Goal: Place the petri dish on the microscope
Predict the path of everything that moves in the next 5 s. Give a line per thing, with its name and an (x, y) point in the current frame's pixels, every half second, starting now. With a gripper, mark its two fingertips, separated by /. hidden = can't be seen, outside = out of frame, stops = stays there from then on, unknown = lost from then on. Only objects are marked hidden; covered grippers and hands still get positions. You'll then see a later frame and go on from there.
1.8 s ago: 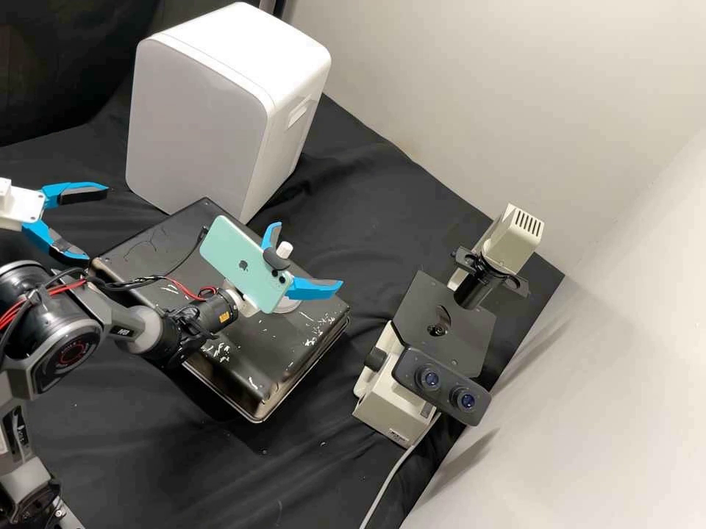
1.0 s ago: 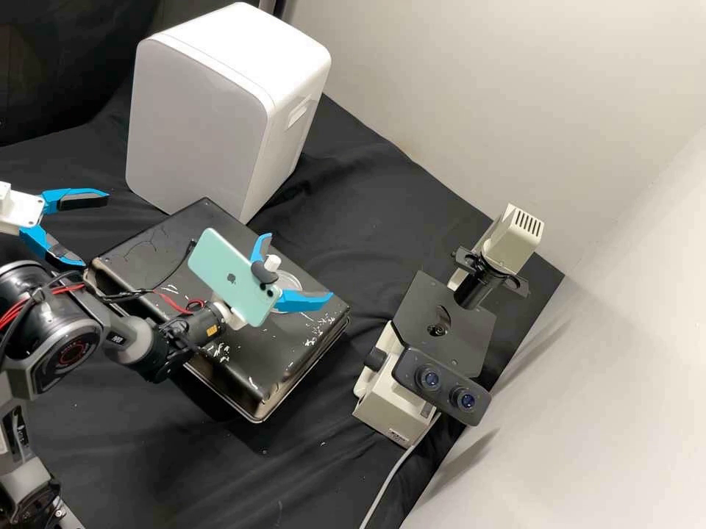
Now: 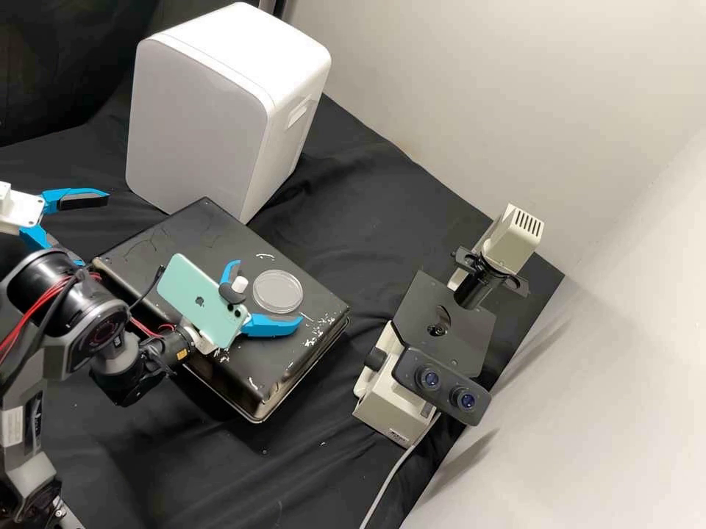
clear round petri dish: (278, 291) (278, 291) (278, 291) (278, 291) (277, 289) (277, 291) (285, 300) (303, 313) (329, 319) (361, 309) (379, 302)
right gripper: (240, 261)/(303, 317) (252, 256)/(313, 314) (259, 255)/(316, 310) (264, 255)/(314, 306) (268, 256)/(311, 299) (267, 259)/(310, 301) (276, 267)/(319, 312) (296, 280)/(336, 330) (325, 284)/(363, 338) (358, 275)/(394, 327) (376, 269)/(412, 318)

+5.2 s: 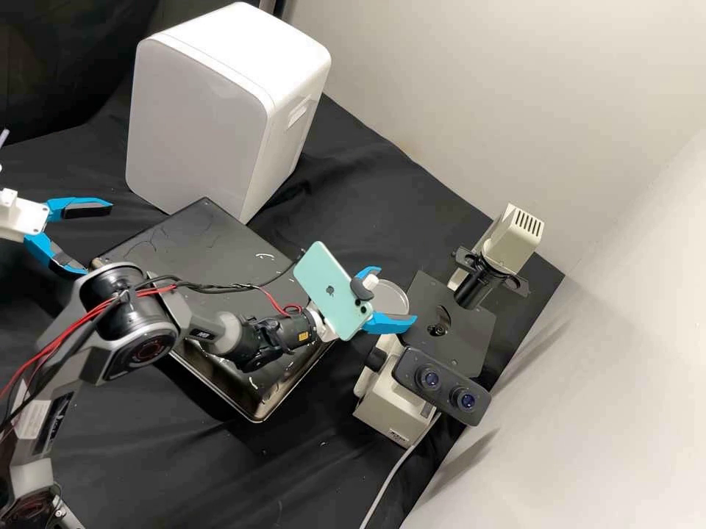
clear round petri dish: (383, 302) (416, 318) (434, 324) stops
right gripper: (381, 269)/(417, 317) (412, 285)/(448, 334) (432, 291)/(466, 341) (435, 291)/(469, 342) (432, 288)/(471, 345) (424, 286)/(466, 346) (393, 283)/(446, 345) (387, 278)/(437, 345) (381, 266)/(428, 343) (369, 253)/(417, 330) (368, 252)/(418, 323)

